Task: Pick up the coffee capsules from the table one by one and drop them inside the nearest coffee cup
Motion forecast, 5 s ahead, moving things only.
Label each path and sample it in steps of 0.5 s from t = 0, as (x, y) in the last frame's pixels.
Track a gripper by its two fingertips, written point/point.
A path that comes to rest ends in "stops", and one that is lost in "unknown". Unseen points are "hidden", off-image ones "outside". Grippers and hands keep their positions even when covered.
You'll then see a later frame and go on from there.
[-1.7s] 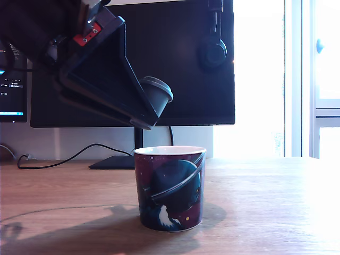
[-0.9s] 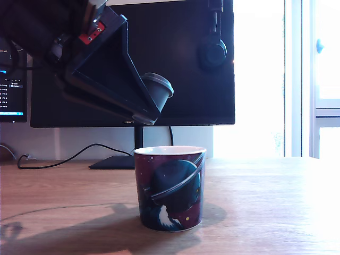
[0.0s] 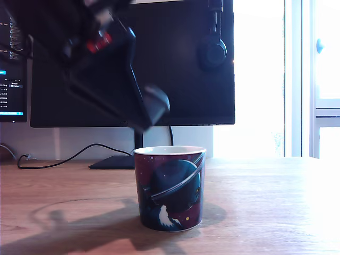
dark grey coffee capsule: (150, 107) (160, 113) (171, 119) (171, 119) hidden hidden hidden hidden hidden hidden hidden
cream coffee capsule: hidden hidden hidden hidden hidden (133, 190) (137, 188) (141, 186) stops
gripper: (139, 124)/(146, 122) (158, 132)/(165, 132) (162, 134)/(169, 134) (163, 133)/(171, 133) (161, 131)/(183, 130) (161, 97)/(169, 95) (161, 97)/(161, 97) (171, 88)/(172, 88) (113, 92)/(113, 92) (85, 102)/(86, 102) (86, 101)/(86, 101)

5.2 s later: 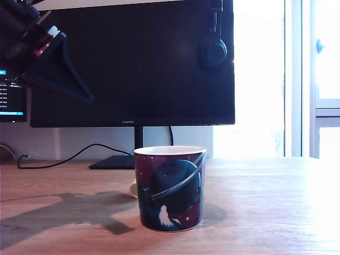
cream coffee capsule: (140, 185) (140, 185) (140, 185) (140, 185) (140, 185) (140, 185) (140, 186) (138, 188) (130, 195) (120, 202) (110, 209)
gripper: (88, 99)/(88, 99) (113, 108)/(113, 108) (129, 108)/(129, 108) (147, 130)/(147, 130) (150, 153)/(150, 153) (153, 163)/(153, 163) (152, 164)/(152, 164) (154, 174)/(154, 174) (150, 187)/(150, 187) (135, 201)/(135, 201) (123, 211)/(123, 211)

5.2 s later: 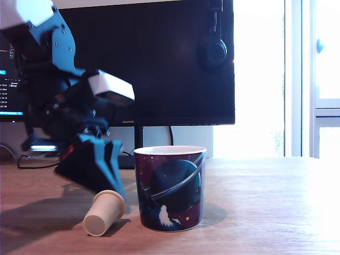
gripper: (122, 207)/(122, 207) (123, 176)/(123, 176) (123, 138)/(124, 138) (93, 136)/(93, 136) (73, 123)/(73, 123) (85, 130)/(85, 130) (82, 162)/(82, 162) (79, 169)/(79, 169) (65, 175)/(86, 170) (54, 170)/(109, 163) (75, 185)/(133, 181)

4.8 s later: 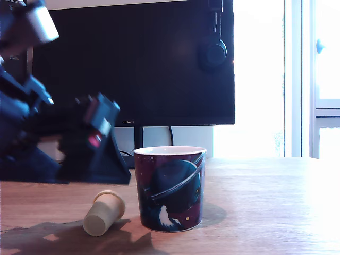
cream coffee capsule: (105, 212) (105, 212) (105, 212) (105, 212) (104, 212) (98, 211) (99, 201) (98, 162) (102, 129) (117, 95) (152, 99)
gripper: (68, 179)/(125, 174) (78, 198)/(135, 196) (78, 201)/(131, 193) (76, 206)/(128, 200) (78, 217)/(126, 210) (91, 215)/(110, 213) (94, 213)/(110, 212) (90, 175)/(104, 174) (98, 125)/(110, 119) (113, 97)/(124, 90) (147, 101)/(160, 95)

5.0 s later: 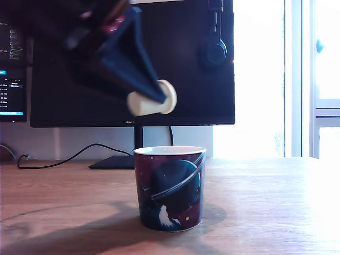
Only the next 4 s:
cream coffee capsule: (152, 99) (163, 132) (166, 137) (165, 137) (167, 150) hidden hidden hidden hidden
gripper: (147, 101)/(160, 95) (161, 137)/(173, 133) (163, 139)/(176, 135) (163, 139)/(175, 136) (158, 141)/(180, 135) (158, 140)/(183, 133) (156, 88)/(158, 87) (72, 97)/(72, 97) outside

